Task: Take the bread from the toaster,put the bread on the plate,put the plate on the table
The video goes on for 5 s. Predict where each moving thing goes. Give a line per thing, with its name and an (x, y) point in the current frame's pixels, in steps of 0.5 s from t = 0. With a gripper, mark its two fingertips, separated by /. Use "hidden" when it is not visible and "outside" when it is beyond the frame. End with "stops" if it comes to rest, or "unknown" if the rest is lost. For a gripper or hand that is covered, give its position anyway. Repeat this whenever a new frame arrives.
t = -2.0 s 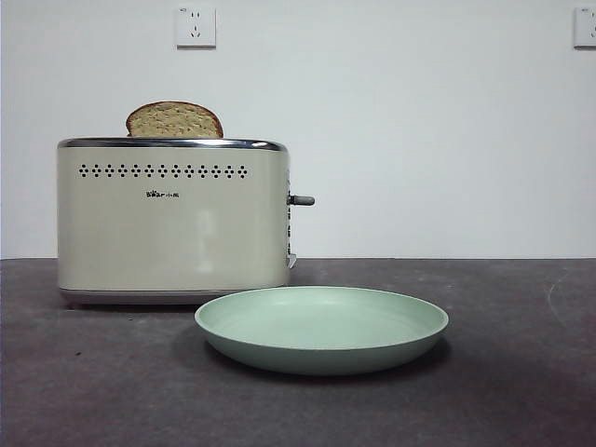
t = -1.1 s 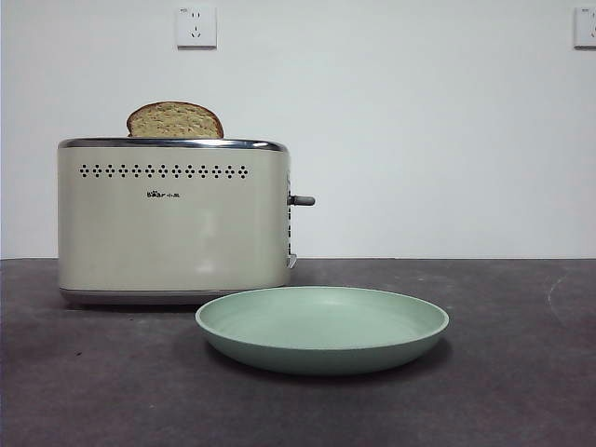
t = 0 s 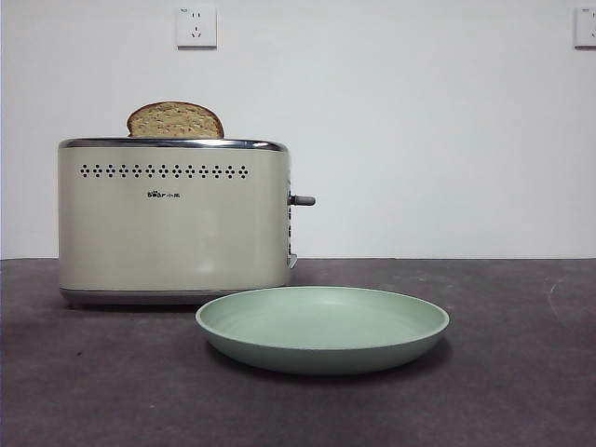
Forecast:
slice of bread: (177, 154) (177, 154) (177, 154) (177, 154) (178, 154) (181, 131) (174, 57) hidden hidden hidden (67, 0)
left gripper: outside outside (149, 39)/(105, 54) (184, 108)/(141, 111) (178, 128)/(163, 128) (172, 103)/(168, 103) outside outside outside outside outside
right gripper: outside outside outside outside outside outside outside (528, 19)/(594, 93) (504, 77)/(580, 148) (452, 175)/(531, 229) (405, 276)/(480, 310)

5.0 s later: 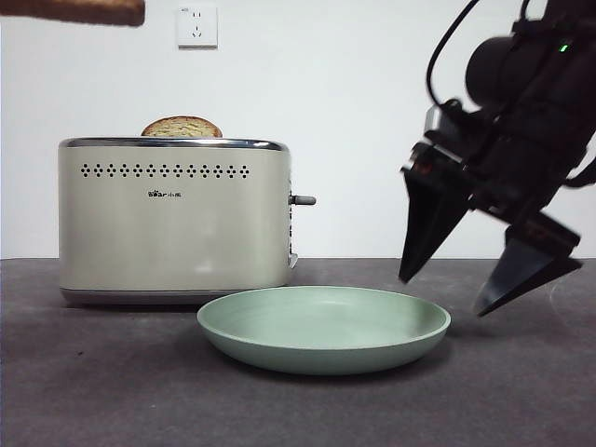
slice of bread: (67, 0) (67, 0) (67, 0) hidden hidden (209, 57) (240, 151) (260, 175) (333, 176) (407, 196) (415, 267)
light green plate: (322, 329) (322, 329) (312, 326) (311, 205) (275, 152) (225, 142) (239, 165) (262, 185) (332, 182) (414, 198) (424, 270)
left gripper: outside outside outside outside outside outside (233, 83)/(203, 116) (266, 58)/(194, 136) outside outside outside
right gripper: (403, 280)/(478, 313) (412, 326)/(445, 339) (409, 314)/(419, 315) (412, 194)/(422, 195) (391, 142)/(402, 142) (357, 132)/(369, 132) (368, 143)/(380, 143) (386, 157)/(398, 155) (439, 165)/(450, 164) (506, 183)/(515, 183) (510, 258)/(519, 258)

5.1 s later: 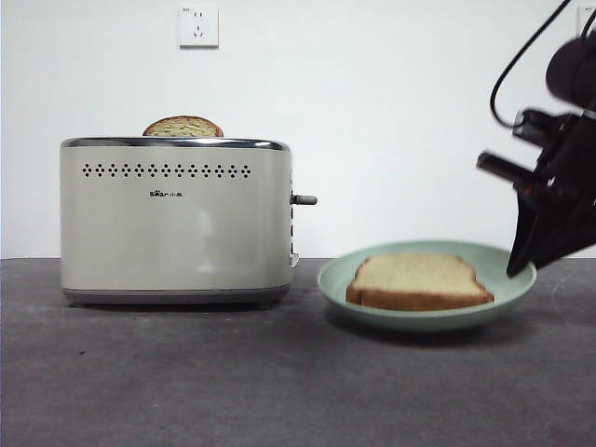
slice of bread: (417, 282) (402, 291) stops
light green plate: (426, 285) (412, 295) stops
right gripper: (511, 274)/(520, 274) (488, 293)/(498, 295) (469, 240)/(545, 266) (474, 34)/(560, 105) (498, 0)/(573, 38) outside outside outside outside outside outside

